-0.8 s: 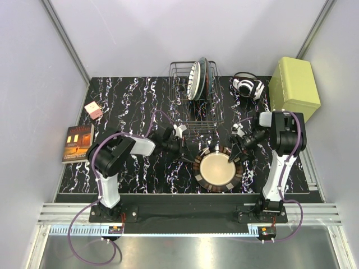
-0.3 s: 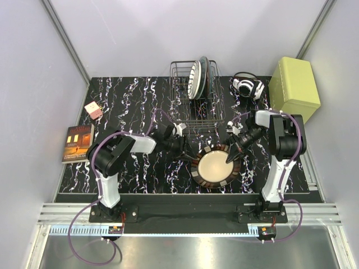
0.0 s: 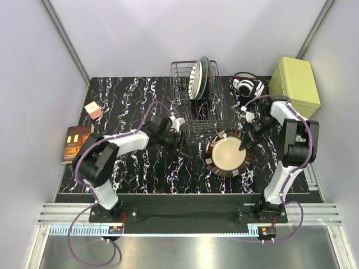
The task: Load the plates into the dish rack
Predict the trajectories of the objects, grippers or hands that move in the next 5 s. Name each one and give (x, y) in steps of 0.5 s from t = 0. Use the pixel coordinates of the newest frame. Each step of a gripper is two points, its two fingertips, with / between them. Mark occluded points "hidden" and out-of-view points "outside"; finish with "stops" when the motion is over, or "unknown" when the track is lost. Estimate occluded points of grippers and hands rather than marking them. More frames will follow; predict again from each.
cream plate with dark striped rim: (229, 154) (224, 93) (200, 64) (178, 48) (177, 61) (184, 68) (187, 73) (187, 76) stops
left gripper: (189, 158)/(192, 155) (177, 145)/(179, 143) (166, 136)/(169, 134) (160, 138)/(163, 135) (156, 138)/(159, 135) (156, 139)/(159, 136) (156, 139)/(159, 136) (156, 140)/(159, 137) (153, 140)/(157, 135) (147, 138)/(150, 129) (144, 134)/(145, 124)
right gripper: (240, 149)/(245, 149) (237, 91)/(242, 94) (212, 66)/(217, 69) (177, 50)/(182, 50) (175, 62)/(180, 61) (181, 67)/(186, 66) (184, 71)/(189, 70) (184, 75)/(189, 74) (187, 75)/(194, 73) (216, 78)/(224, 76) (252, 84)/(258, 86)

